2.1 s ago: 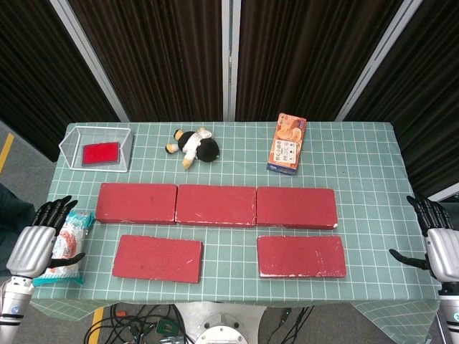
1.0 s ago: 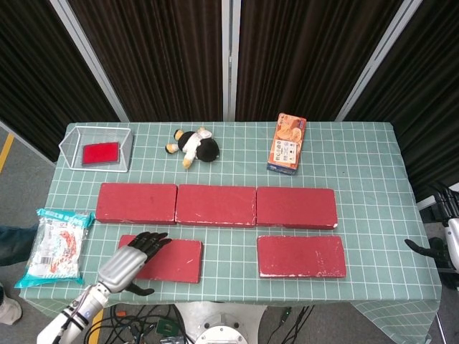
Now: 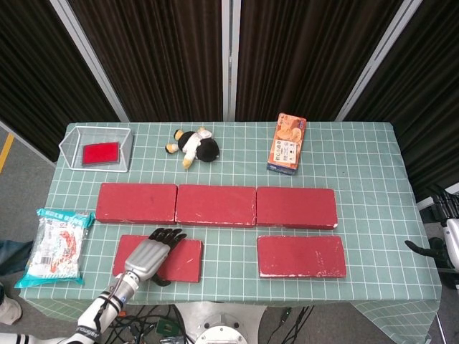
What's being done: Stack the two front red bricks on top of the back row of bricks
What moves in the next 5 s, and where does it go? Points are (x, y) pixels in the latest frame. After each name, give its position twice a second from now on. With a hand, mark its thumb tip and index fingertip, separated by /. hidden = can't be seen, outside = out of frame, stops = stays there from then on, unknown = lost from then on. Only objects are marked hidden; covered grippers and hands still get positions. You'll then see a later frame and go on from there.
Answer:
red brick: (158, 259) (157, 257) (157, 257) (158, 224) (174, 203) (173, 199) (172, 200) (174, 202) stops
left robot hand: (170, 282)/(186, 235) (166, 280)/(182, 234) (168, 280)/(183, 231) (170, 250)/(184, 199) (184, 225)/(199, 178) (184, 220)/(199, 174) (183, 221)/(198, 176) (184, 222)/(199, 177) stops
right robot hand: (405, 242)/(427, 187) (406, 241)/(427, 187) (409, 241)/(432, 186) (410, 239)/(433, 185) (410, 239)/(434, 184) (412, 239)/(436, 185) (411, 239)/(435, 186) stops

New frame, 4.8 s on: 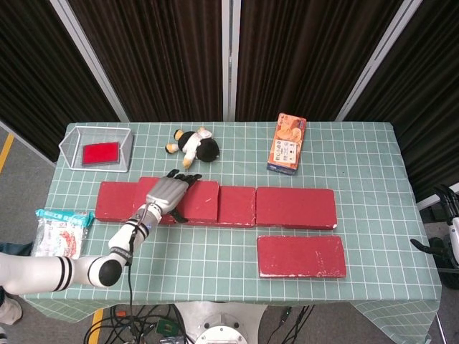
left robot hand: (187, 221)/(202, 176) (187, 221)/(201, 177) (186, 223)/(202, 178) (184, 223)/(201, 177) (142, 227)/(151, 176) (100, 238)/(99, 186) (83, 249)/(78, 197) (78, 253)/(71, 201) (77, 255)/(69, 204) stops
right robot hand: (411, 240)/(434, 187) (410, 240)/(432, 187) (408, 240)/(429, 188) (408, 241)/(427, 188) (394, 254)/(400, 200) (368, 274)/(355, 222) (340, 283)/(320, 234) (323, 283)/(303, 236) (316, 281)/(297, 234) (312, 281)/(294, 234) (309, 274)/(292, 226)

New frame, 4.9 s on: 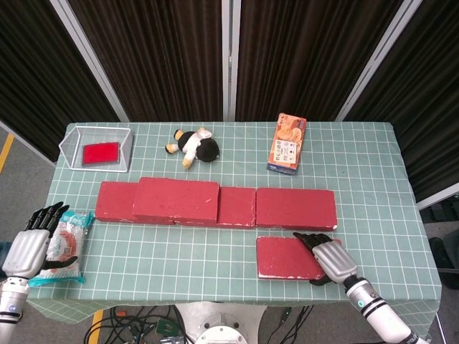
red brick: (301, 259) (295, 223) (286, 195) (271, 200) (265, 204) (262, 204) (262, 203) (261, 202) stops
left robot hand: (77, 257)/(69, 206) (75, 258)/(66, 207) (74, 260)/(64, 208) (73, 260)/(63, 208) (75, 262)/(64, 209) (74, 262)/(63, 210) stops
right robot hand: (310, 281)/(293, 234) (304, 246)/(289, 197) (296, 219)/(281, 168) (281, 221)/(264, 175) (276, 224)/(258, 179) (273, 224)/(256, 179) (272, 223)/(255, 179) (271, 222)/(253, 178) stops

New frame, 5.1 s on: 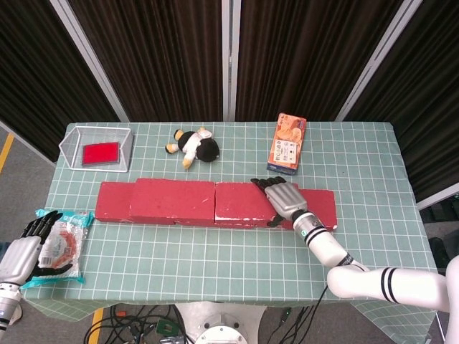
right robot hand: (268, 224)/(251, 180) (269, 225)/(252, 179) (275, 221)/(258, 173) (326, 214)/(318, 162) (327, 207)/(323, 158) (313, 207)/(307, 159) (304, 209)/(298, 162) (301, 211)/(293, 164) (301, 213)/(291, 166) stops

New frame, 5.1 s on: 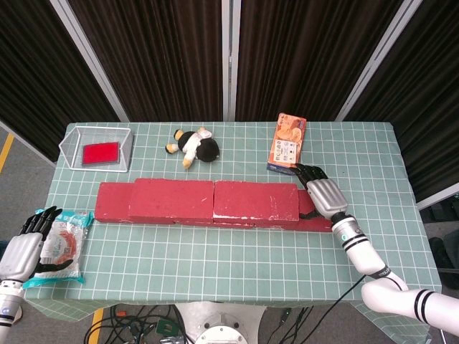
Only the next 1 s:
right robot hand: (299, 215)/(290, 168) (313, 214)/(306, 166) (372, 247)/(370, 195)

